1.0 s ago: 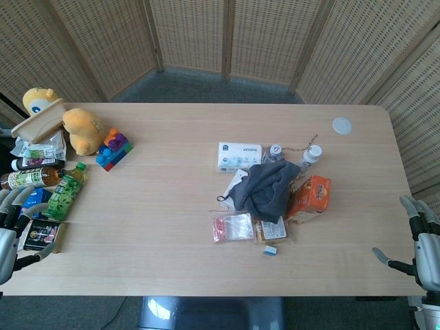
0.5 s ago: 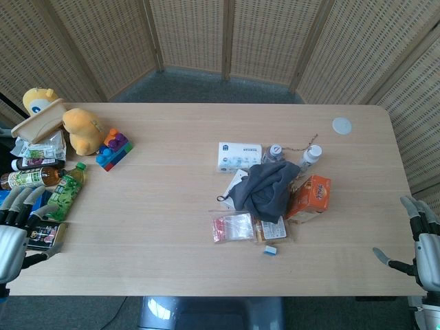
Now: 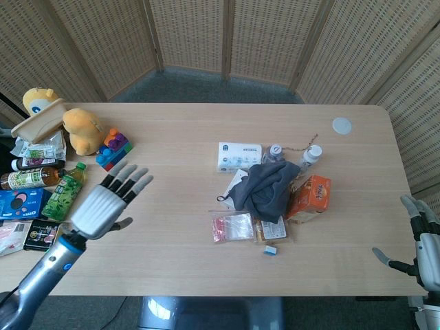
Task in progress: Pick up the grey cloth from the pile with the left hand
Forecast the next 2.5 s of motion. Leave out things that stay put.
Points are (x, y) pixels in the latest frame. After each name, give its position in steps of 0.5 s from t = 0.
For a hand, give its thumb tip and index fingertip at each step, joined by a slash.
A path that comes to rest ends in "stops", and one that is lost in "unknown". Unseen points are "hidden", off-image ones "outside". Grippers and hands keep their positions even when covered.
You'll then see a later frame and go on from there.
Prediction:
grey cloth: (265, 190) (265, 190) (265, 190) (259, 197) (254, 195) (239, 169)
left hand: (131, 219)/(152, 177) (228, 199)/(255, 174) (252, 198)/(276, 171) (256, 192)/(262, 185) (253, 185)/(257, 179) (239, 159)/(243, 153)
right hand: (373, 249)/(402, 197) (379, 247)/(412, 195) (384, 247)/(419, 194) stops

